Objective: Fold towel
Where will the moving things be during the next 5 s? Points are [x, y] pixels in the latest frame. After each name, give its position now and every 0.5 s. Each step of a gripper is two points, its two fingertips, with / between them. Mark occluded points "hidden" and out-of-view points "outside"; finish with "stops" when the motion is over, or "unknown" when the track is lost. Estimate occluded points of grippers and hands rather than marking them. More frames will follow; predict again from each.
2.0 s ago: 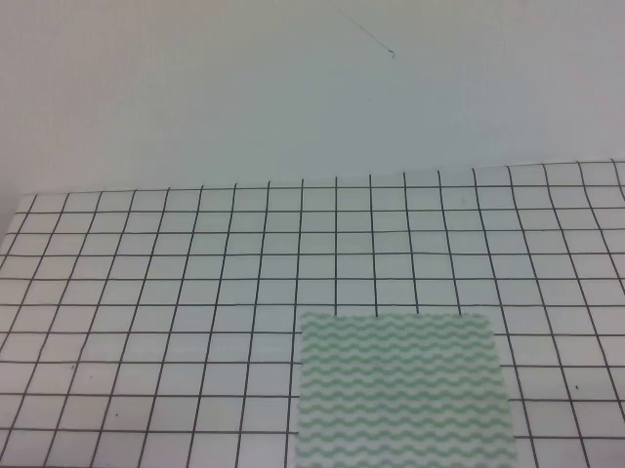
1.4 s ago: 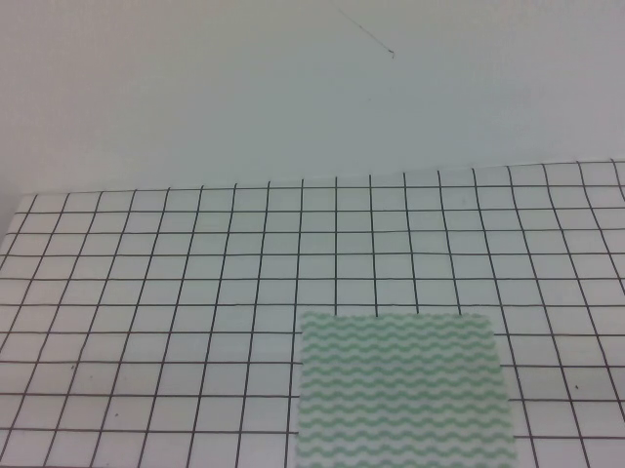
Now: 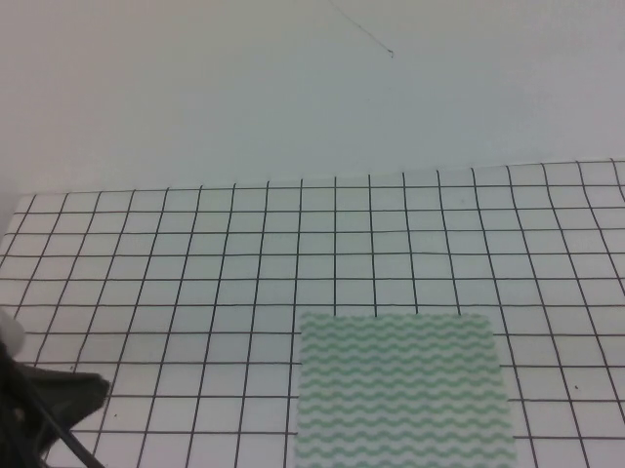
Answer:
left gripper: [107, 386]/[73, 466] [221, 417]/[187, 466] [282, 453]/[263, 466] [311, 458]/[297, 466] [311, 465]/[294, 466] [312, 466]/[293, 466] [314, 465]/[294, 466] [316, 456]/[297, 466] [322, 336]/[309, 382] [307, 435]/[293, 466] [311, 463]/[293, 466]

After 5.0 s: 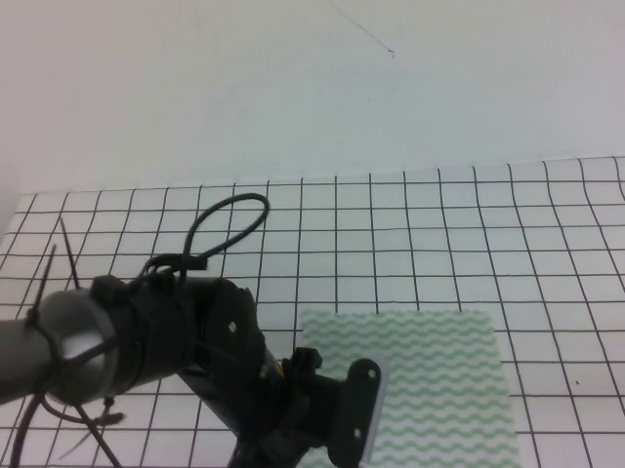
green and white wavy-striped towel: [406, 395] [406, 395] [406, 395] [407, 393] [408, 391] [413, 371] [403, 353] stops
left gripper: [311, 463]/[293, 466] [311, 466]/[298, 466] [307, 466]/[302, 466] [318, 445]/[314, 448] [330, 421]/[327, 428] [353, 337]/[352, 344] [323, 314]/[322, 321] [320, 300]/[323, 322] [323, 289]/[330, 323] [325, 278]/[336, 324] [316, 277]/[324, 331]

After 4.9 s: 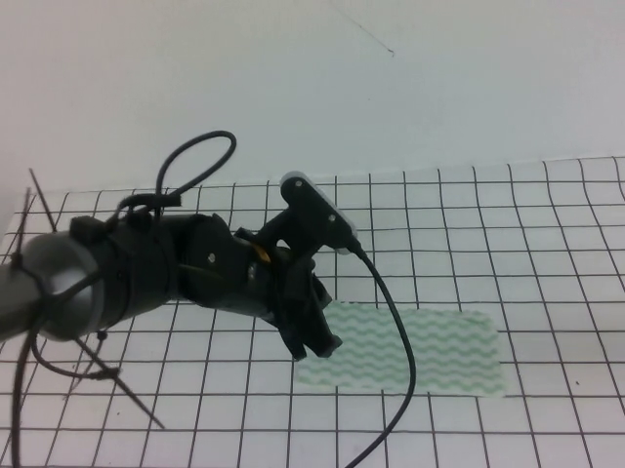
left gripper: [327, 295]/[338, 344] [273, 201]/[267, 277] [217, 133]/[187, 248] [193, 163]/[134, 314] [191, 181]/[128, 333] [190, 188]/[127, 341] [190, 200]/[126, 352] [191, 204]/[125, 356] [191, 207]/[125, 359] stops
right gripper: outside outside [488, 334]/[491, 317] [478, 350]/[483, 331] [473, 357]/[479, 336] [462, 355]/[470, 337] [469, 369]/[474, 350] [473, 369]/[474, 359] [467, 370]/[465, 363] [471, 372]/[468, 365] [472, 364]/[469, 357]

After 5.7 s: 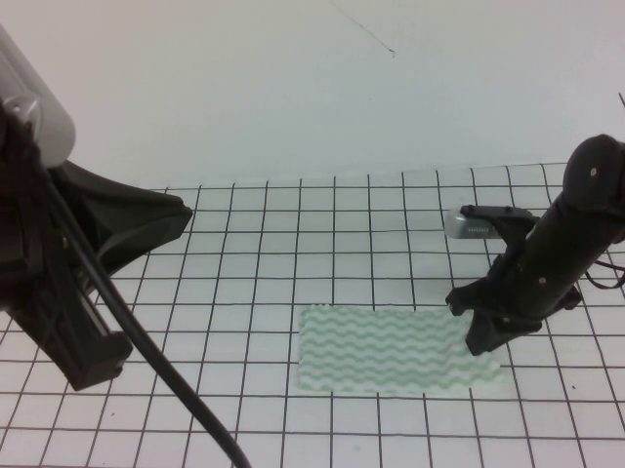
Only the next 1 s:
green and white wavy-striped towel: [398, 350] [360, 348] [343, 351]
left gripper: [191, 213]/[122, 366] [177, 205]/[98, 378] [152, 212]/[59, 404]
right gripper: [473, 352]/[470, 345] [384, 324]/[380, 318] [335, 339]/[331, 332]

